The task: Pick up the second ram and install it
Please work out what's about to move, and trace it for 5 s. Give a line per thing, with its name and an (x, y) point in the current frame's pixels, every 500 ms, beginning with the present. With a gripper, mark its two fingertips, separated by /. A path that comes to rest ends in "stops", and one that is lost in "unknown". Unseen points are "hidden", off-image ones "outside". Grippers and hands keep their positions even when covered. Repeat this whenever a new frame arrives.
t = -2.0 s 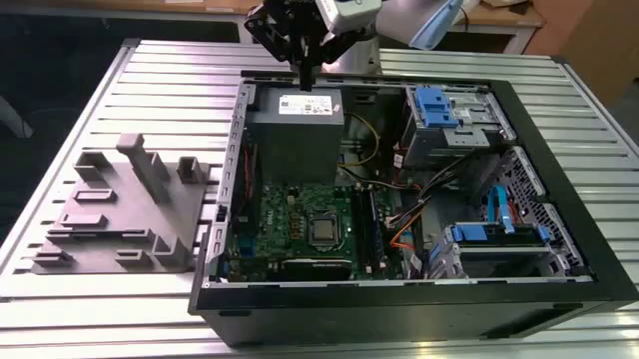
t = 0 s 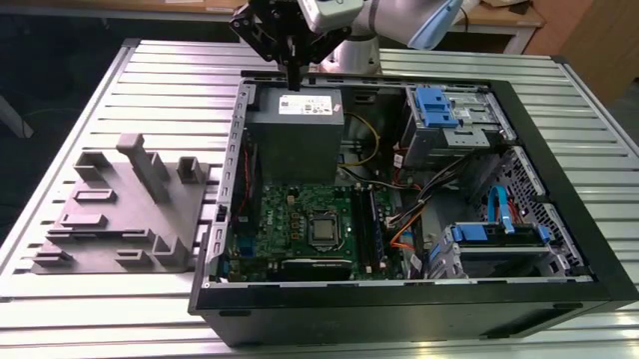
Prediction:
gripper: (295, 93)/(295, 93) (288, 93)/(288, 93) (279, 93)/(279, 93) (272, 93)/(272, 93) (264, 93)/(264, 93) (258, 94)/(258, 94) (252, 94)/(252, 94) (247, 94)/(247, 94) (239, 94)/(239, 94) (233, 94)/(233, 94) (228, 95)/(228, 95)

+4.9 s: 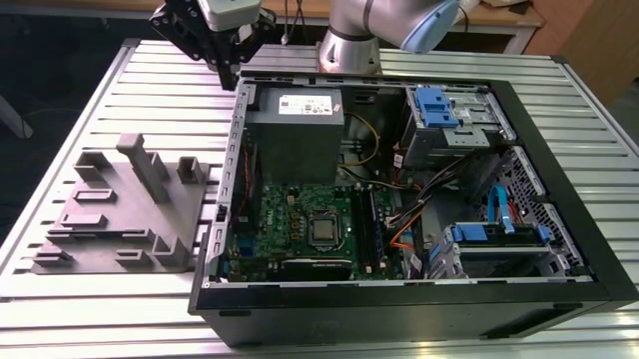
gripper: (229, 95)/(229, 95) (223, 95)/(223, 95) (217, 95)/(217, 95) (213, 97)/(213, 97) (208, 99)/(208, 99) (203, 102)/(203, 102) (197, 104)/(197, 104) (189, 106)/(189, 106) (180, 108)/(180, 108) (173, 109)/(173, 109) (164, 111)/(164, 111)

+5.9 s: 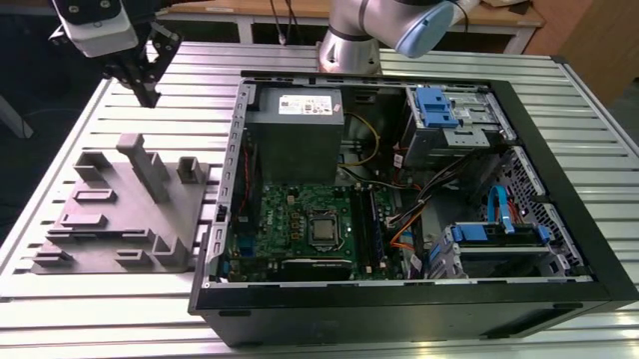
gripper: (150, 114)/(150, 114) (146, 117)/(146, 117) (139, 120)/(139, 120) (133, 124)/(133, 124) (127, 128)/(127, 128) (122, 133)/(122, 133) (116, 136)/(116, 136) (109, 138)/(109, 138) (103, 141)/(103, 141) (97, 144)/(97, 144) (92, 147)/(92, 147)

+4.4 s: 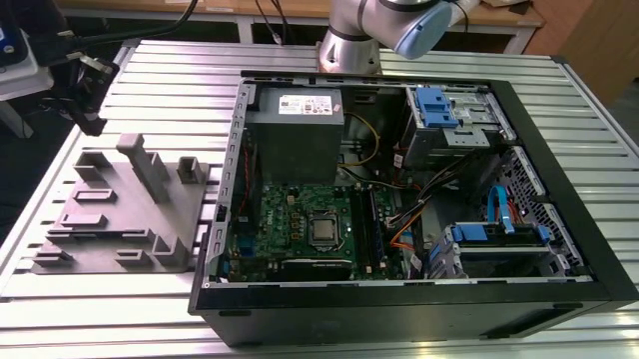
gripper: (98, 143)/(98, 143) (92, 146)/(92, 146) (88, 149)/(88, 149) (85, 153)/(85, 153) (84, 158)/(84, 158) (83, 165)/(83, 165) (82, 171)/(82, 171) (81, 177)/(81, 177) (79, 182)/(79, 182) (76, 187)/(76, 187) (74, 192)/(74, 192)

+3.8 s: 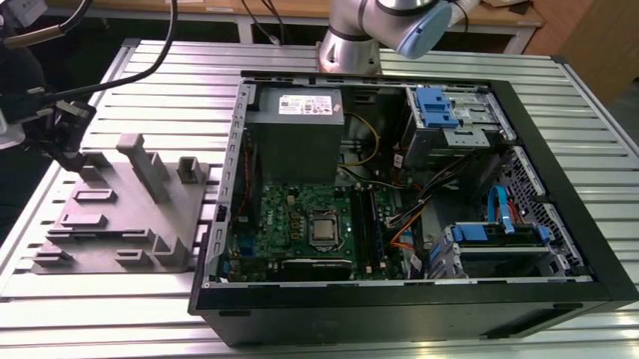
gripper: (80, 180)/(80, 180) (77, 185)/(77, 185) (75, 190)/(75, 190) (73, 195)/(73, 195) (70, 199)/(70, 199) stops

